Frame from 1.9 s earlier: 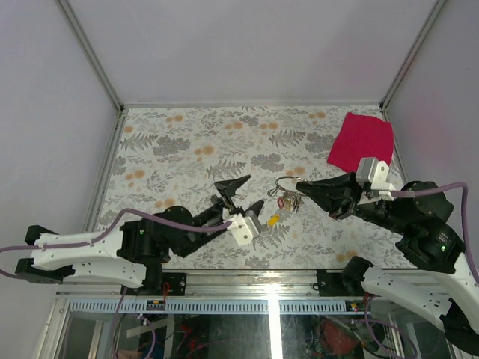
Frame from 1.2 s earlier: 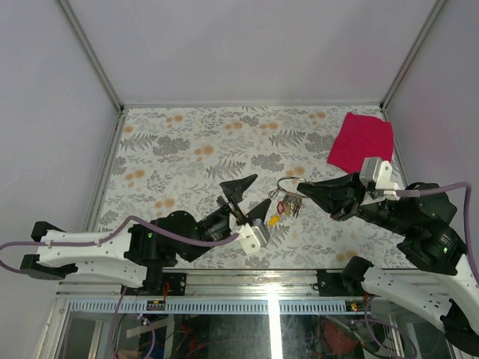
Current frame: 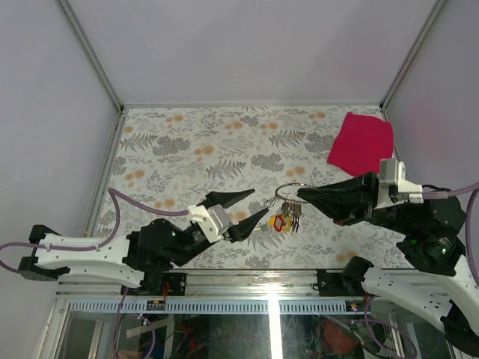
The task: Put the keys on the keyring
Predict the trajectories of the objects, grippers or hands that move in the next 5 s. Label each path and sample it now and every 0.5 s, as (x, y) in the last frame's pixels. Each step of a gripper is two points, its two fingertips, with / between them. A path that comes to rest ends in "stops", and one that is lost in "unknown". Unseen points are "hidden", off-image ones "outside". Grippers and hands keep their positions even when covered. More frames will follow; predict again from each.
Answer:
large metal keyring with tagged keys: (290, 203) (257, 183) (268, 167) (268, 170) (268, 174) (268, 176) stops
robot's left gripper: (258, 194)/(269, 210) (234, 187)/(246, 200) (237, 189)/(247, 199) (252, 191)/(259, 199) (253, 189)/(259, 196) (260, 190)/(266, 196) (260, 187)/(266, 194) (252, 185)/(260, 193) (253, 187)/(262, 197) (250, 188)/(257, 196) (255, 190)/(262, 198)
robot's right gripper: (297, 189)/(297, 189) (263, 172)/(263, 172) (271, 160)/(271, 160) (271, 164)/(271, 164) (272, 167)/(272, 167) stops

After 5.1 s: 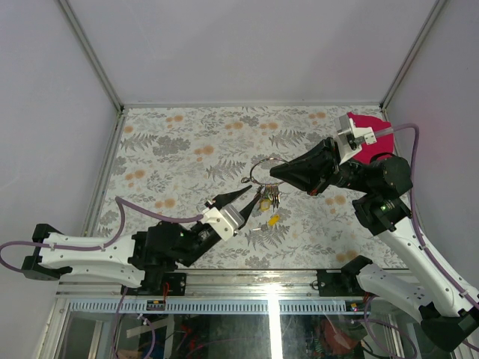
robot's left gripper: (256, 190)/(262, 197) (249, 186)/(255, 194) (251, 187)/(258, 194) (257, 190)/(264, 197) (258, 189)/(265, 197) (248, 184)/(255, 191) (260, 187)/(268, 195) (261, 183)/(269, 191) (262, 183)/(270, 191) (264, 184)/(272, 192) (262, 181)/(274, 194)

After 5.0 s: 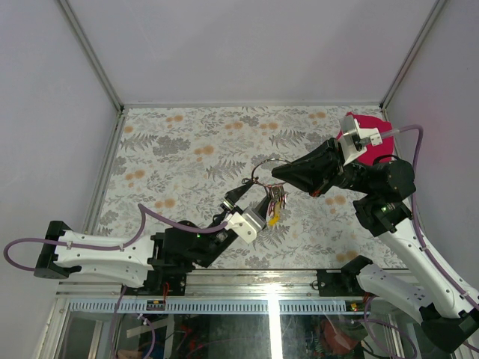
large metal keyring with tagged keys: (271, 182) (272, 182) (270, 181) (271, 179) (272, 178) (272, 177) (272, 177) (272, 177) (281, 186) (272, 194) (262, 201)
robot's left gripper: (262, 181)/(274, 193) (262, 181)/(276, 195) (263, 183)/(274, 193) (260, 181)/(275, 195) (262, 180)/(278, 195) (265, 181)/(276, 191) (266, 179)/(276, 187) (270, 182)/(272, 184) (268, 183)/(269, 184) (259, 186)/(260, 186) (253, 196)/(253, 197)
robot's right gripper: (273, 170)/(273, 170) (273, 171)/(273, 171) (272, 170)/(272, 170) (273, 167)/(273, 167) (273, 166)/(273, 166) (273, 166)/(273, 166) (273, 166)/(273, 166) (274, 167)/(274, 167) (275, 163)/(276, 159) (286, 167)/(295, 159) (289, 181)/(297, 173)

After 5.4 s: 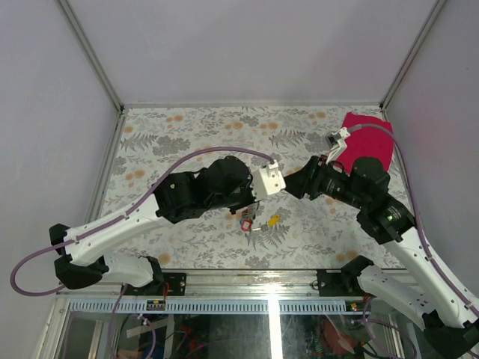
large metal keyring with tagged keys: (253, 208) (269, 201) (266, 207) (258, 203) (264, 200) (267, 197) (261, 197) (264, 196) (270, 196) stops
robot's left gripper: (252, 193)/(253, 194) (257, 190)/(257, 191) (258, 192)/(258, 193) (257, 192)/(258, 193) (250, 182)/(254, 192) (246, 177)/(253, 190) (250, 175)/(257, 190) (257, 183)/(258, 186) (263, 187)/(263, 187) stops
robot's right gripper: (276, 181)/(283, 179) (269, 184)/(274, 185) (261, 189)/(264, 189) (260, 188)/(260, 188) (262, 186)/(262, 186) (263, 182)/(263, 182) (262, 181)/(262, 181) (262, 181)/(262, 181) (265, 179)/(269, 177) (283, 188)/(290, 174) (270, 190)/(276, 173)

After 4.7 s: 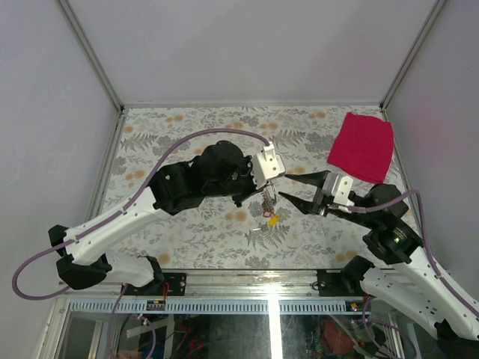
large metal keyring with tagged keys: (269, 196) (270, 201) (272, 201) (271, 197) (270, 196) (271, 195) (273, 195) (274, 194) (276, 193) stops
robot's left gripper: (262, 188)/(263, 189) (262, 186)/(263, 187) (262, 186)/(263, 187) (263, 187)/(264, 187) (263, 187)/(263, 188) (263, 187)/(263, 188) (262, 186)/(264, 189) (252, 176)/(257, 186) (259, 170)/(266, 182) (262, 164)/(270, 175) (267, 167)/(273, 177)
robot's right gripper: (278, 191)/(284, 175) (268, 191)/(273, 174) (267, 187)/(270, 176) (265, 185)/(267, 177) (265, 185)/(266, 180) (265, 183)/(265, 180) (266, 181)/(266, 181) (269, 181)/(269, 181) (272, 174)/(272, 174) stops

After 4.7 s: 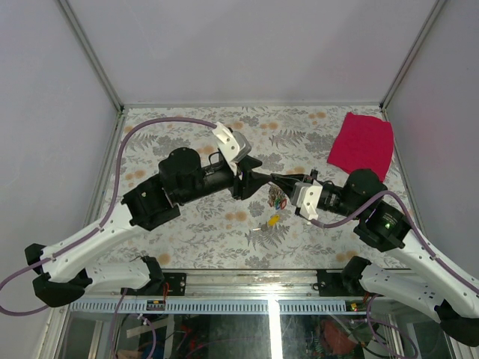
large metal keyring with tagged keys: (278, 191) (278, 190) (278, 187) (278, 187) (277, 188) (277, 188) (278, 187) (280, 185) (282, 186) (282, 187) (282, 182)
robot's left gripper: (264, 164)/(272, 176) (268, 168)/(274, 177) (272, 173)/(273, 173) (273, 174)/(273, 174) (273, 174)/(273, 175) (273, 174)/(273, 175) (267, 170)/(270, 174) (258, 162)/(261, 167) (257, 168)/(261, 172) (259, 173)/(262, 177) (257, 175)/(260, 179)
robot's right gripper: (270, 176)/(270, 176) (271, 173)/(271, 173) (272, 171)/(272, 170) (272, 173)/(274, 167) (273, 173)/(274, 167) (272, 171)/(272, 170) (274, 171)/(274, 171) (280, 167)/(280, 167) (281, 170)/(281, 170) stops

